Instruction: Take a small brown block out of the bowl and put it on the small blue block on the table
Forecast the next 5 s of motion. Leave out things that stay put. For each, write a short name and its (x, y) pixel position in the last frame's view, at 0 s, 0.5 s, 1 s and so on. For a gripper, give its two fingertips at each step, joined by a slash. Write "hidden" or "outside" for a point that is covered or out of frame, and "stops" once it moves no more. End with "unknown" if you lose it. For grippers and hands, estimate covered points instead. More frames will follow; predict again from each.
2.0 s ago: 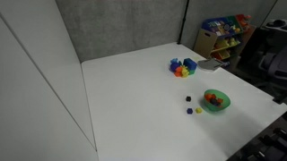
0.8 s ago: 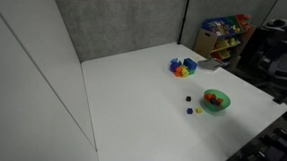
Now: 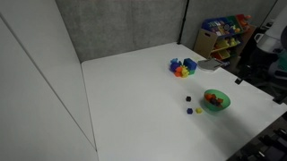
gripper: (249, 79)/(238, 84) (238, 84)/(227, 88) (229, 88)/(219, 93) (221, 92)/(212, 98) (213, 94)/(206, 100) (211, 94)/(204, 101) (216, 93)/(209, 100) (218, 93)/(211, 100) (217, 95)/(209, 100) (218, 96)/(209, 102) (217, 99)/(211, 103)

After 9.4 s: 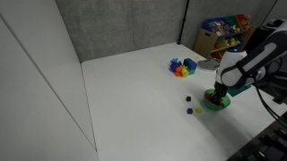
small brown block: (214, 101) (214, 101) (214, 101) (214, 101) (214, 101) (214, 101) (214, 100) (214, 100) (211, 98) (208, 94) (205, 92)
gripper: (216, 103)/(215, 103) (218, 100)/(212, 102) (221, 95)/(211, 99) (218, 94)/(209, 99) (219, 95)/(209, 100) (220, 98)/(210, 103) (219, 98)/(210, 103) (217, 100)/(211, 103) (213, 98)/(210, 100) (211, 93)/(208, 95) (206, 89)/(203, 91)

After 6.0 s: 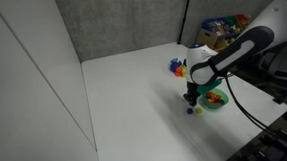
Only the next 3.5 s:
small brown block: (193, 104) (191, 109) stops
gripper: (195, 103)/(192, 105) (194, 108)/(191, 110) (194, 108)/(190, 110) (197, 101)/(186, 107) (199, 91)/(188, 96) (212, 82)/(200, 87) (233, 69)/(221, 74) (245, 52)/(231, 57)

